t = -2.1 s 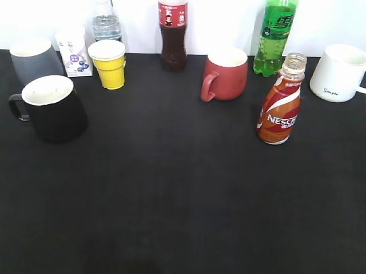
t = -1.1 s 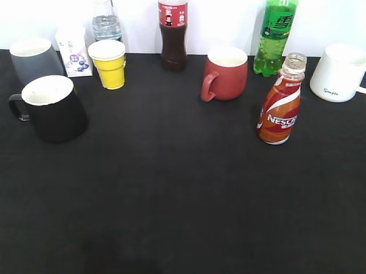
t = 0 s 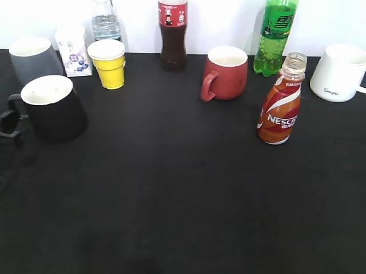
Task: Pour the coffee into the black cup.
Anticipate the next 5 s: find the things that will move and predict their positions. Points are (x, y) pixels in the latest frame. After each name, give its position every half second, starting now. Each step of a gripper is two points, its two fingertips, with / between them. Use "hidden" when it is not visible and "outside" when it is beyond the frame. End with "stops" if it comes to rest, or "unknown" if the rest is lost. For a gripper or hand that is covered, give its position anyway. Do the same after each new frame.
black mug: (53, 108) (53, 108) (53, 108) (60, 100) (78, 85) (95, 85) (108, 90) (108, 90) (108, 90) (115, 93) (149, 105)
Nescafe coffee bottle: (281, 102) (281, 102) (281, 102) (281, 102) (281, 102) (281, 102) (281, 102) (281, 102) (280, 101) (274, 90) (277, 66)
robot's left gripper: outside/(14, 116) (5, 117)/(24, 117) (8, 105)/(27, 105) (28, 93)/(41, 95) (50, 62)/(53, 63) (92, 66)/(95, 67) (92, 66)/(95, 67) (92, 66)/(95, 67) (92, 66)/(94, 67) (92, 66)/(94, 67) (141, 82)/(143, 84)
robot's right gripper: outside outside outside outside outside outside outside (312, 138)/(339, 136) (271, 124)/(297, 115) (244, 112)/(262, 105) (245, 81)/(263, 64)

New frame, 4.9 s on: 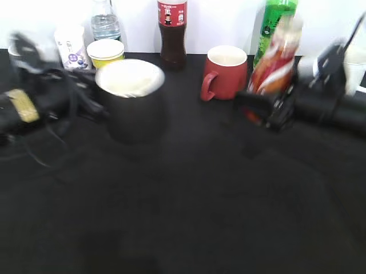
black mug: (132, 100) (236, 131) (244, 139) (246, 142) (246, 147) (246, 149) (246, 148) (245, 144) (165, 107) (100, 96) (93, 96)
Nescafe coffee bottle: (273, 73) (296, 33) (296, 40) (294, 45) (295, 41) (295, 42) (295, 44) (294, 44) (303, 28) (304, 22) (304, 20)
robot's left gripper: (120, 76)/(122, 77) (221, 90)/(223, 92) (227, 95)/(229, 97) (232, 101)/(234, 103) (232, 101)/(234, 104) (232, 102)/(235, 104) (232, 103)/(234, 105) (230, 102)/(232, 105) (162, 72)/(164, 73) (66, 76)/(69, 77) (66, 83)/(73, 84)
robot's right gripper: (239, 94)/(256, 80) (260, 66)/(276, 29) (271, 51)/(282, 10) (273, 50)/(281, 10) (277, 43)/(286, 3) (278, 42)/(285, 3) (280, 40)/(285, 2) (274, 48)/(282, 7) (260, 49)/(281, 32) (258, 45)/(279, 29) (258, 45)/(279, 29)

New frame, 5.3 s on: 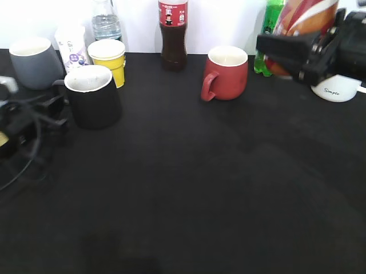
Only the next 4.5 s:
Nescafe coffee bottle: (305, 19) (304, 59) (295, 82) (292, 88) stops
robot's left gripper: (51, 100)/(62, 101) (22, 75)/(35, 78) (20, 73)/(34, 77) (23, 82)/(36, 86) (10, 102)/(29, 103) outside outside stops
robot's right gripper: (259, 42)/(281, 27) (273, 79)/(297, 72) (265, 103)/(288, 96) (271, 117)/(301, 111) (307, 123)/(342, 117) outside/(302, 34) outside stops

